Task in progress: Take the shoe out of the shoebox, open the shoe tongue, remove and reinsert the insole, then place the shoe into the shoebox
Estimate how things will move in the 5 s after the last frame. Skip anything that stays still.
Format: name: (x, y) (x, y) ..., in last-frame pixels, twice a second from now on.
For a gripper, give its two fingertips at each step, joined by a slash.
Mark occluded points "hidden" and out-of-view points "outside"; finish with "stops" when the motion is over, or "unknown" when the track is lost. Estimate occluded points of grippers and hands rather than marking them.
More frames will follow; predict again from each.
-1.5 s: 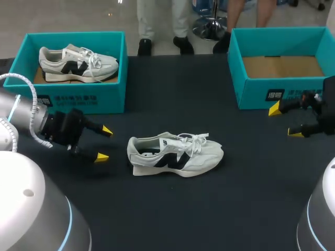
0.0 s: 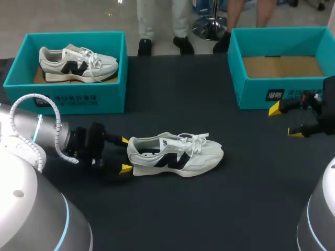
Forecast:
robot's left gripper: (129, 148)/(130, 168) (140, 150)/(139, 170) (144, 149)/(144, 170) (145, 150)/(145, 169) stops
robot's right gripper: (270, 114)/(287, 131) (270, 114)/(287, 131) (270, 114)/(287, 131) (270, 114)/(287, 131) (270, 114)/(287, 131) (270, 114)/(287, 131) (270, 114)/(287, 131) (270, 114)/(287, 131) (244, 121)/(266, 136) (222, 133)/(246, 147) (220, 132)/(245, 146)

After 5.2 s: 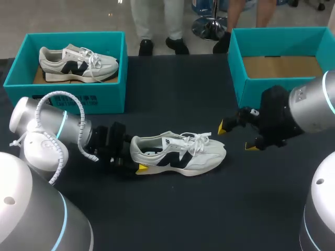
robot's right gripper: (220, 132)/(245, 146) (220, 132)/(245, 146) (216, 138)/(242, 148) (193, 133)/(220, 141) (178, 134)/(206, 140) (174, 139)/(203, 143) (161, 138)/(190, 139) (159, 143)/(187, 141) (159, 146)/(186, 142) (168, 145)/(186, 142) (177, 139)/(178, 139)

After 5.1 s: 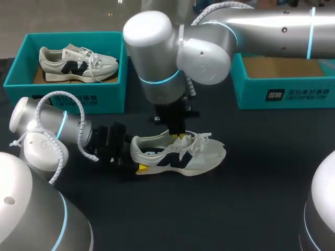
robot's right gripper: (179, 138)/(179, 138) (195, 137)/(196, 137) (200, 139)/(201, 139) (200, 138)/(200, 138) (208, 141)/(209, 141) (213, 146)/(214, 147) (212, 148)/(220, 150) (212, 145)/(223, 147) (203, 135)/(230, 137) (193, 132)/(221, 125) (197, 134)/(222, 122)

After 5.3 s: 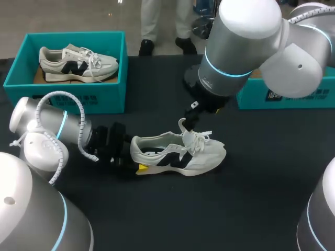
robot's right gripper: (190, 129)/(212, 113) (190, 127)/(200, 106) (192, 115)/(193, 112) (180, 112)/(180, 112) (164, 119)/(164, 119) (162, 131)/(162, 131) (162, 136)/(162, 136) (163, 141)/(163, 141) (165, 150)/(165, 150) (167, 152)/(167, 152) (167, 154)/(168, 150)

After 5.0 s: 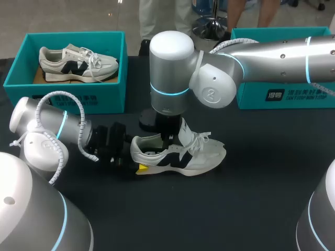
black insole with white logo: (178, 157) (178, 157) (178, 157) (178, 157) (179, 156) (180, 154) (181, 150) (177, 148) (173, 146) (169, 145) (168, 144)
robot's right gripper: (167, 154)/(168, 150) (167, 155)/(169, 149) (166, 158)/(167, 151) (167, 155)/(167, 155) (167, 155)/(167, 155) (171, 149)/(172, 149) (177, 144)/(177, 144) (172, 140)/(172, 140) (165, 138)/(165, 138) (160, 137)/(160, 136) (160, 139)/(159, 134)

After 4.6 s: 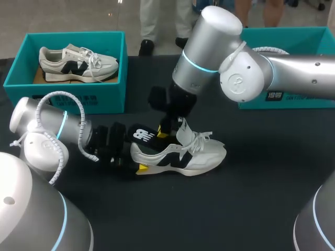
black insole with white logo: (168, 145) (167, 144) (167, 144) (164, 139) (159, 128) (157, 115) (157, 108) (157, 98) (159, 94) (160, 87) (162, 80)
robot's right gripper: (160, 137)/(160, 136) (160, 140)/(159, 135) (159, 138)/(159, 138) (159, 131)/(159, 131) (158, 118)/(158, 118) (157, 106)/(157, 105) (157, 99)/(157, 98) (155, 85)/(155, 85) (156, 87)/(156, 87) (158, 78)/(158, 77) (162, 73)/(162, 72)

